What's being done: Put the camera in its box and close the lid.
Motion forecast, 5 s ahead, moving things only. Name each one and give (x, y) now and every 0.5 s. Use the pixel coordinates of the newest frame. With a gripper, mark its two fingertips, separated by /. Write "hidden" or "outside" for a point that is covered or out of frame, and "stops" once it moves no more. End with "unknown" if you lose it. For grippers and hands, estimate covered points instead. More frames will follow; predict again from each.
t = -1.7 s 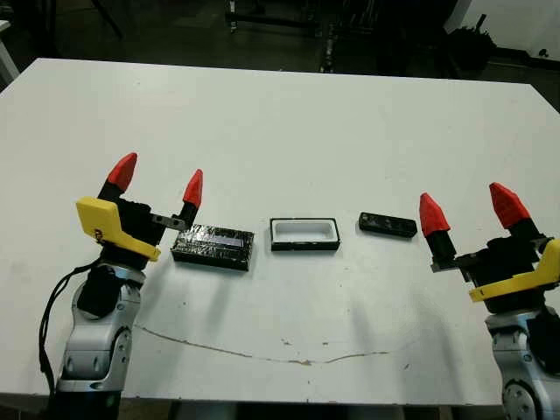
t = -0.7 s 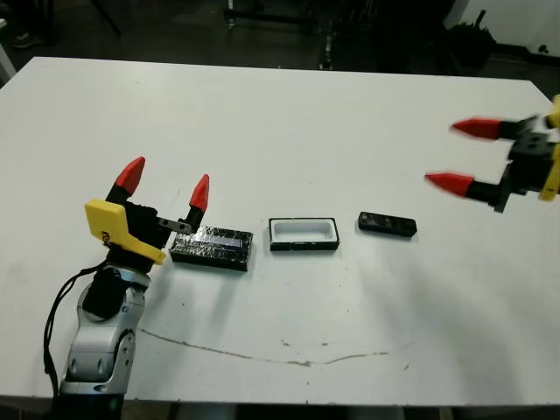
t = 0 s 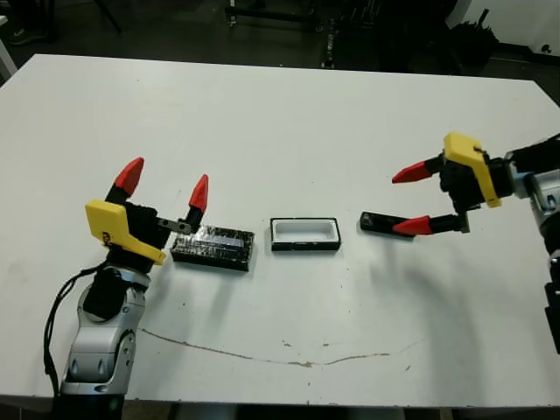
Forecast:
small black camera: (388, 225) (388, 225) (388, 225) (388, 225) (387, 225) (387, 222) (388, 218) (380, 199) (346, 186) (316, 193) (300, 203)
right gripper: (392, 228)/(392, 181) (388, 236)/(389, 191) (383, 244)/(385, 200) (380, 247)/(383, 208) (378, 244)/(382, 213) (379, 233)/(381, 212) (380, 226)/(382, 209) (372, 206)/(377, 189) (339, 194)/(343, 174) (309, 202)/(312, 181) (293, 212)/(294, 191)

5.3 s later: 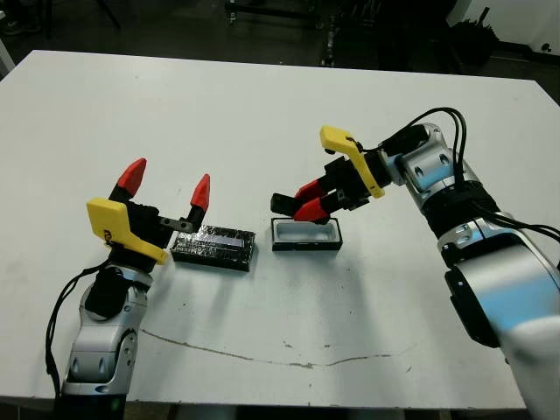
small black camera: (300, 208) (301, 219) (303, 223) (308, 225) (311, 226) (309, 228) (307, 229) stops
left gripper: (144, 158)/(208, 174) (145, 158)/(208, 174) (145, 160)/(208, 176) (145, 160)/(208, 176) (145, 162)/(208, 178) (146, 162)/(209, 177) (146, 161)/(209, 177) (145, 160)/(209, 176) (149, 146)/(207, 176) (172, 137)/(204, 192) (202, 163)/(203, 222)
right gripper: (293, 217)/(295, 197) (294, 228)/(295, 208) (296, 233)/(296, 213) (302, 234)/(302, 215) (306, 235)/(306, 216) (314, 231)/(314, 212) (331, 208)/(342, 180) (348, 184)/(369, 149) (381, 190)/(408, 163) (421, 220)/(439, 214) (431, 219)/(436, 216)

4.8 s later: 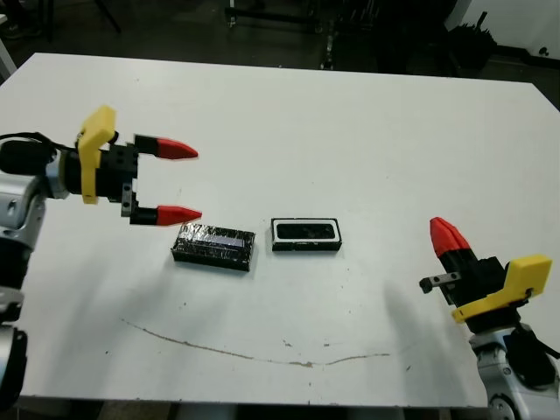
glossy black box lid: (213, 247) (213, 247) (213, 247) (213, 247) (213, 247) (213, 247) (213, 247) (217, 242) (219, 244) (222, 231) (236, 216)
left gripper: (199, 155)/(202, 214) (208, 176)/(204, 234) (218, 197)/(205, 253) (221, 207)/(205, 262) (220, 210)/(205, 263) (216, 216)/(202, 267) (213, 218)/(203, 266) (213, 221)/(208, 257) (215, 226)/(208, 258) (215, 214)/(215, 246) (224, 201)/(229, 233)

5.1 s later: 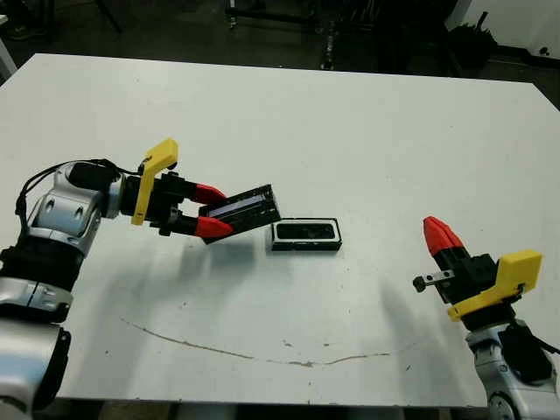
glossy black box lid: (239, 213) (249, 211) (257, 220) (266, 226) (275, 226) (283, 226) (297, 228) (309, 230) (311, 234) stops
left gripper: (227, 199)/(233, 230) (235, 197)/(245, 228) (244, 207)/(253, 237) (253, 213)/(261, 242) (262, 212)/(269, 242) (271, 212)/(277, 242) (286, 213)/(291, 243) (299, 215)/(304, 245) (303, 217)/(307, 247) (303, 218)/(307, 248) (297, 218)/(304, 249)

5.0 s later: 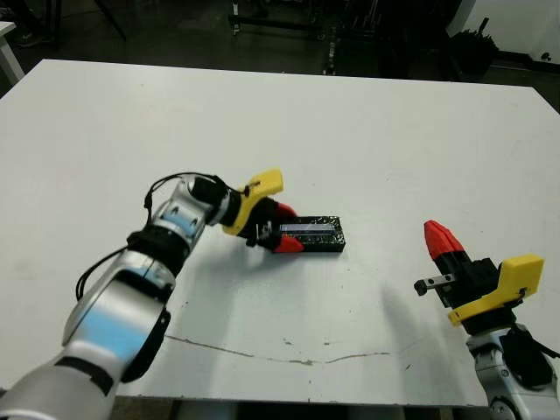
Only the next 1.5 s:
left gripper: (297, 218)/(304, 249) (281, 211)/(288, 260) (204, 141)/(242, 175) (171, 149)/(211, 162)
right gripper: (425, 223)/(431, 220) (424, 224)/(430, 220) (424, 220)/(430, 217) (435, 214)/(441, 212)

